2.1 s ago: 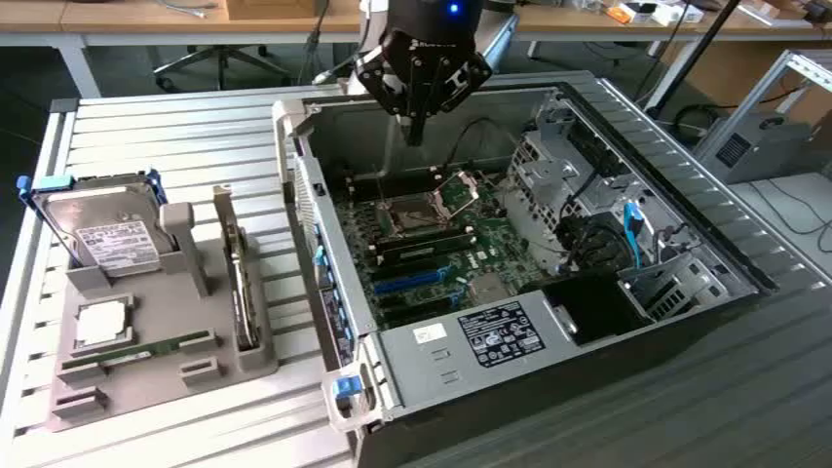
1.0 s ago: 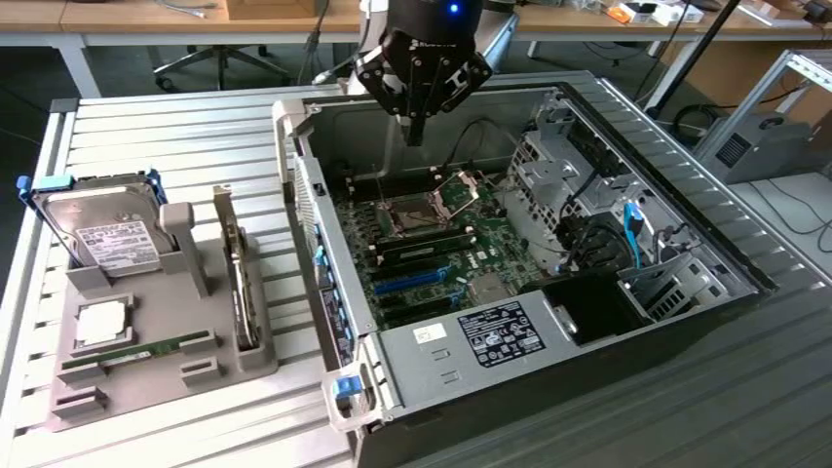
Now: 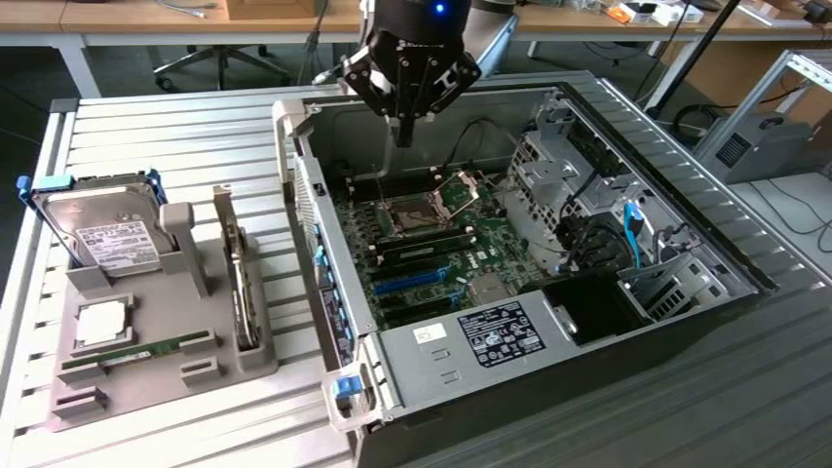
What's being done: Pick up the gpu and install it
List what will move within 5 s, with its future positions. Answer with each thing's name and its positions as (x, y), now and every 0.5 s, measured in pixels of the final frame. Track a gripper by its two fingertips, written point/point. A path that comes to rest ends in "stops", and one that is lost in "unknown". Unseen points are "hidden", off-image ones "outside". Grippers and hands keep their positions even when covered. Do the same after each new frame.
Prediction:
gripper: (404, 137)/(403, 137) (397, 137)/(396, 137) (385, 139)/(385, 139) (369, 141)/(368, 141) (355, 143)/(354, 143) (335, 145)/(334, 145) (317, 147)/(317, 147) (304, 149)/(303, 149) (288, 151)/(288, 151) (274, 152)/(273, 152) (258, 154)/(257, 154)

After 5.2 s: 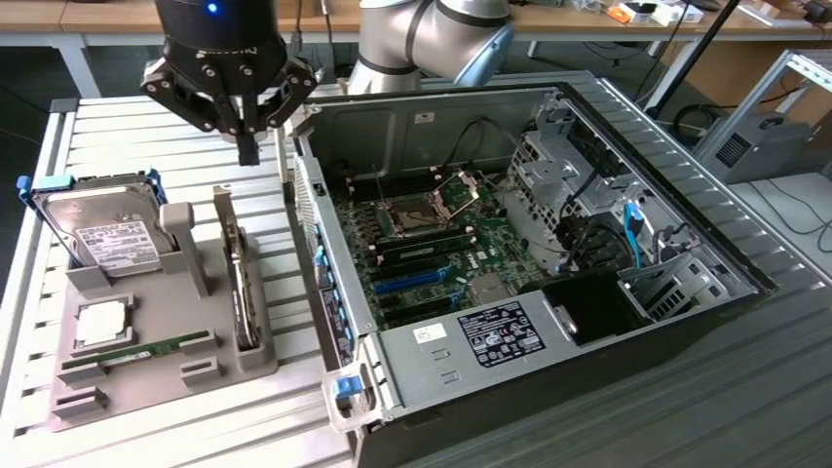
gripper: (251, 155)/(250, 155) (236, 157)/(236, 157) (224, 159)/(223, 159) (212, 160)/(212, 160) (210, 160)/(210, 160) (211, 164)/(210, 164) (212, 171)/(211, 171) (213, 178)/(212, 178) (213, 178)/(212, 178) (213, 182)/(212, 182) (214, 188)/(213, 188)

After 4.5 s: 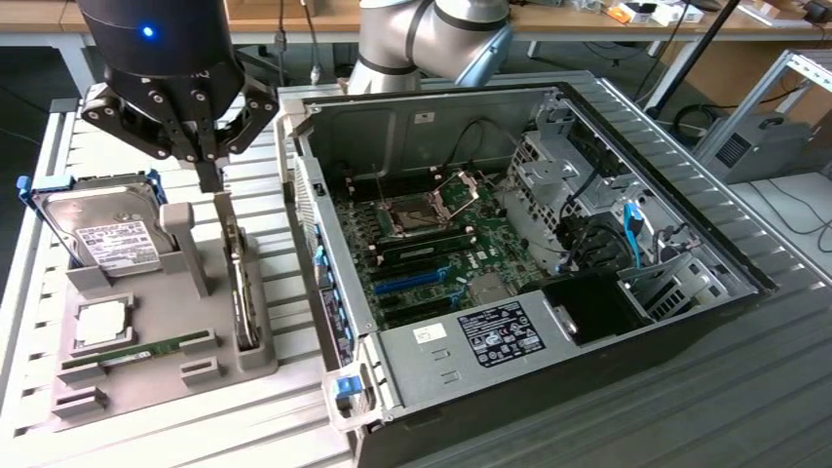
gripper: (213, 182)/(212, 182) (214, 188)/(213, 188) (214, 188)/(213, 189) (214, 188)/(213, 189) (214, 188)/(213, 189) (214, 188)/(213, 189) (230, 187)/(197, 190) (234, 186)/(192, 190) (236, 195)/(195, 199) (238, 203)/(198, 208) (240, 214)/(202, 218)

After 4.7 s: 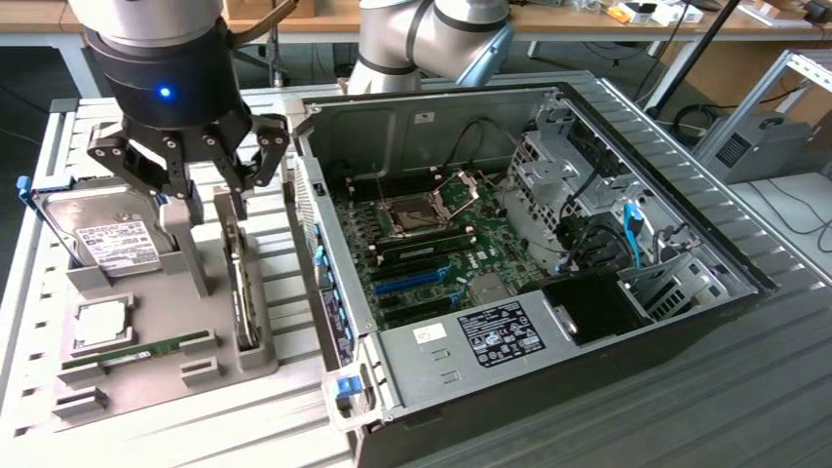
gripper: (239, 209)/(200, 213) (241, 217)/(203, 222) (243, 225)/(206, 230) (245, 234)/(209, 238) (246, 240)/(211, 244) (246, 240)/(211, 245) (250, 239)/(207, 245) (251, 243)/(208, 248) (253, 252)/(211, 258) (254, 258)/(213, 264) (255, 264)/(215, 269)

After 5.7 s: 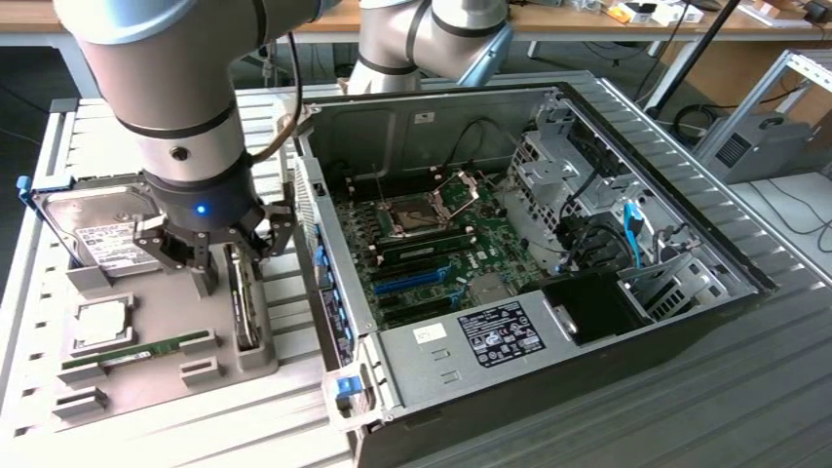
gripper: (257, 271)/(217, 277) (257, 275)/(218, 281) (257, 278)/(219, 284) (255, 279)/(216, 285) (256, 284)/(217, 290) stops

